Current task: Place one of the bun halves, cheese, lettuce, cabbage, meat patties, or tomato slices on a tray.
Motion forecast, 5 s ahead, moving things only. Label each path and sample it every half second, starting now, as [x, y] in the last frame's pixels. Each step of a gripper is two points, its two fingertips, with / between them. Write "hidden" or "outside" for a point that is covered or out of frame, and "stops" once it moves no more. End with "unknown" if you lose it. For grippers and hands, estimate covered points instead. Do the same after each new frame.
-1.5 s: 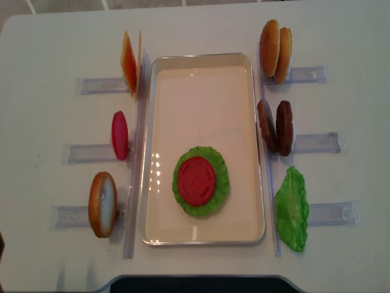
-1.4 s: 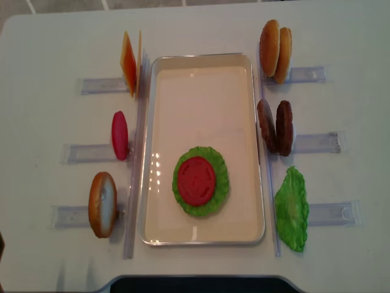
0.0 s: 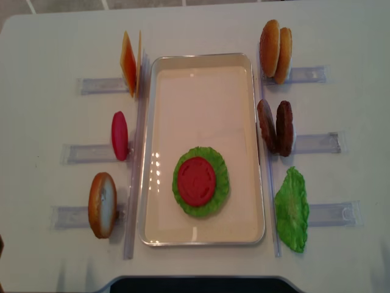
right black gripper: outside outside outside [348, 114]/[384, 114] [321, 103]/[359, 104] [279, 103]/[317, 105] [253, 112]/[291, 110] [243, 118]/[279, 115] [240, 126]/[274, 123] [243, 131]/[275, 126] [249, 129]/[277, 124]

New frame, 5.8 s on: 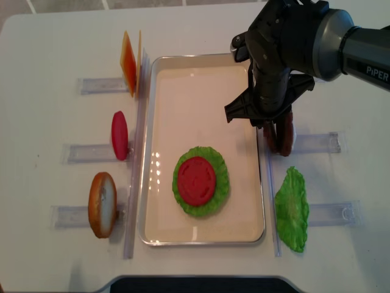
brown meat patty: [270, 126] [270, 116] [265, 106] [239, 122] [209, 148] [197, 162] [192, 177] [192, 178] stops
right black gripper: [261, 129]/[274, 125] [264, 115]/[275, 112] [257, 98]/[267, 100] [232, 110]/[239, 115] [207, 138]/[209, 143] [197, 155]/[195, 156] [192, 169]/[189, 169] [191, 171]/[187, 171] [191, 173]/[185, 172] [200, 152]/[190, 147] [218, 130]/[209, 122]

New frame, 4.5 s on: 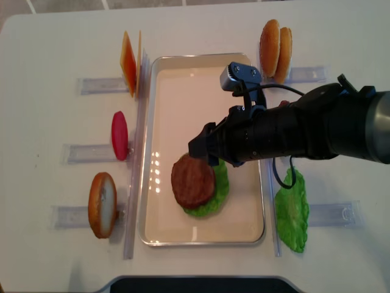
right black gripper: [200, 153]/[190, 148] [215, 130]/[206, 122] [289, 119]/[283, 112] [354, 133]/[348, 126] [384, 149]/[378, 142] outside outside outside outside outside outside

